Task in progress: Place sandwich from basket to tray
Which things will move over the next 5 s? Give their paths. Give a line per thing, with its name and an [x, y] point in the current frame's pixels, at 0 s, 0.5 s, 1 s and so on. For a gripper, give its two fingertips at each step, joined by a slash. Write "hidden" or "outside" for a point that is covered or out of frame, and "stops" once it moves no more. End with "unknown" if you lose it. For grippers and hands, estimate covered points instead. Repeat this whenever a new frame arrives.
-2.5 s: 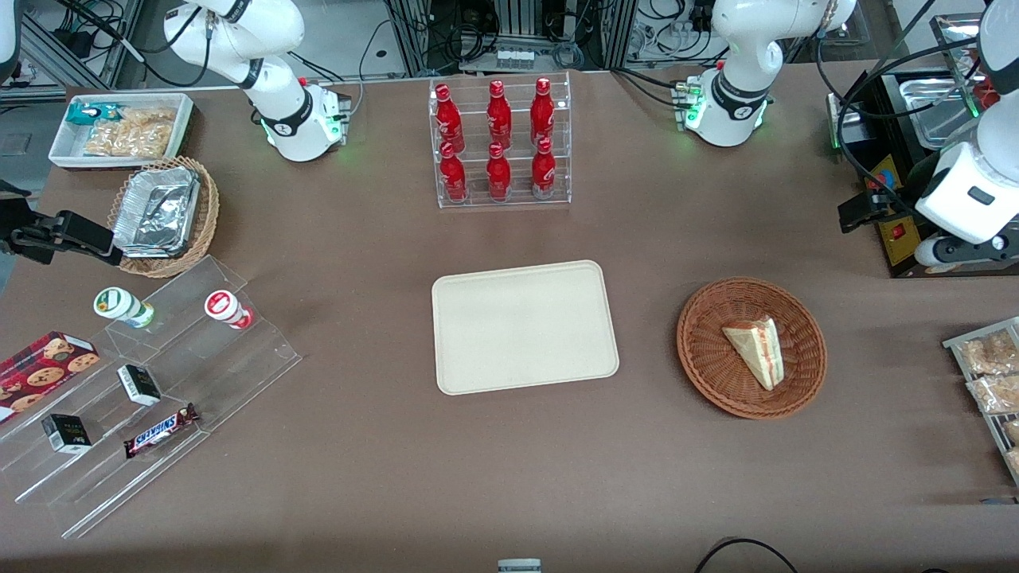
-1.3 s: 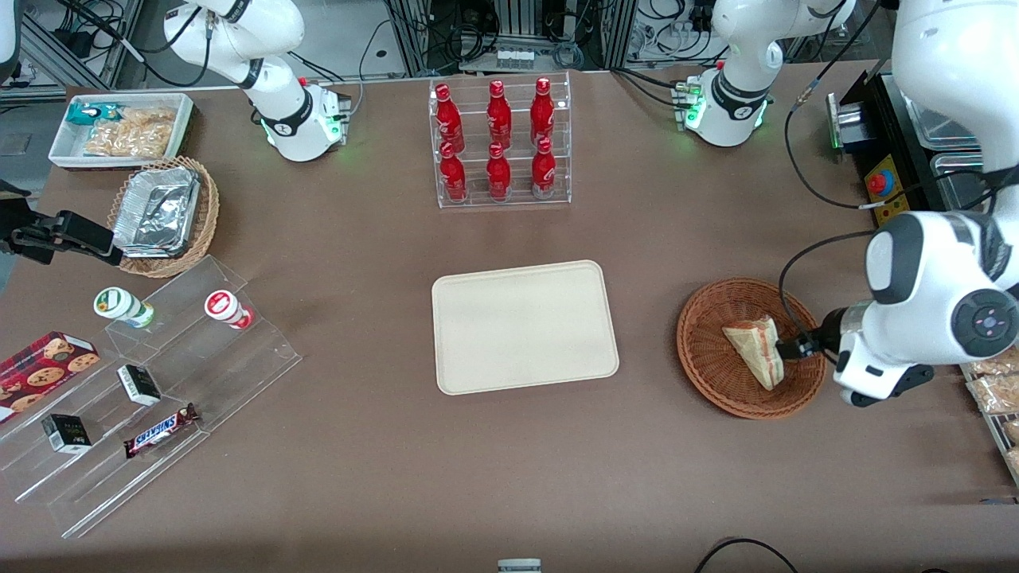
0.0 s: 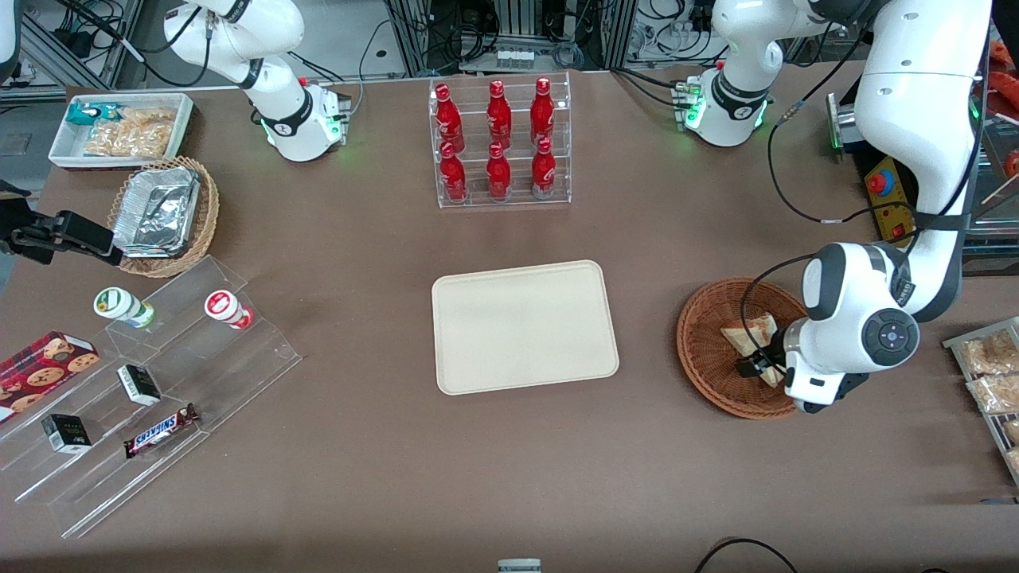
wrapped triangular sandwich: [756, 350] [756, 350] [756, 350] [756, 351] [754, 353] [725, 356] [644, 360] [560, 355] [526, 343] [529, 337] [529, 334]
gripper: [742, 363]/[778, 339] [751, 354]/[787, 330] [758, 353]/[791, 324] [748, 356]/[779, 326] [750, 351]/[764, 337] [756, 358]/[761, 353] [652, 354]/[659, 351] [548, 343]/[554, 341] [517, 333]/[524, 332] [525, 327]/[532, 325] [525, 324]/[538, 321]

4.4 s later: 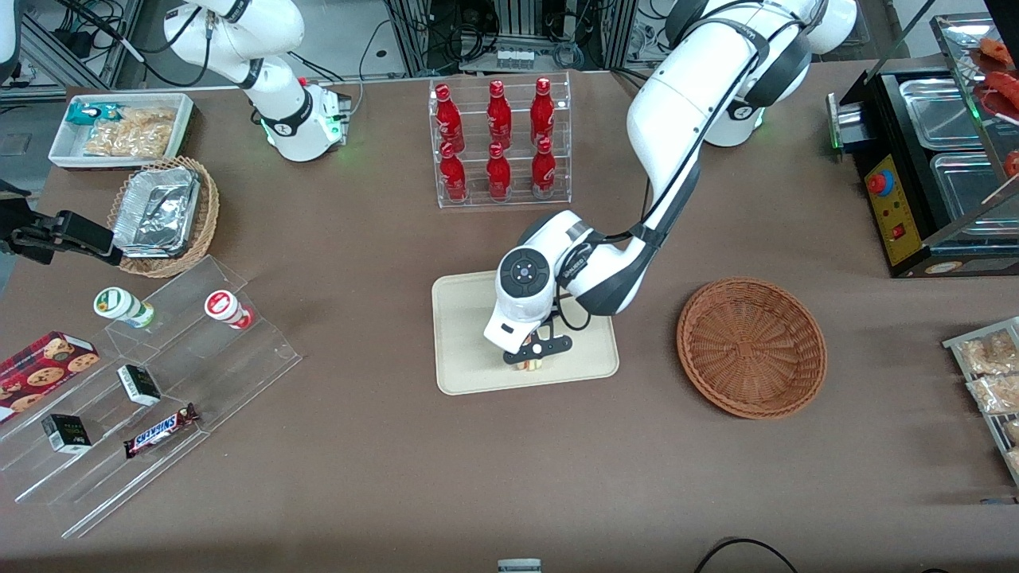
gripper: [525, 327]/[531, 325] [528, 324]/[535, 322] [511, 332]/[546, 323] [523, 368]/[566, 353] [632, 375]/[682, 356] [776, 309]/[838, 298] [818, 245]/[885, 238] [849, 234]/[917, 230] [854, 235]/[921, 231] [848, 233]/[916, 230] [850, 218]/[918, 212]

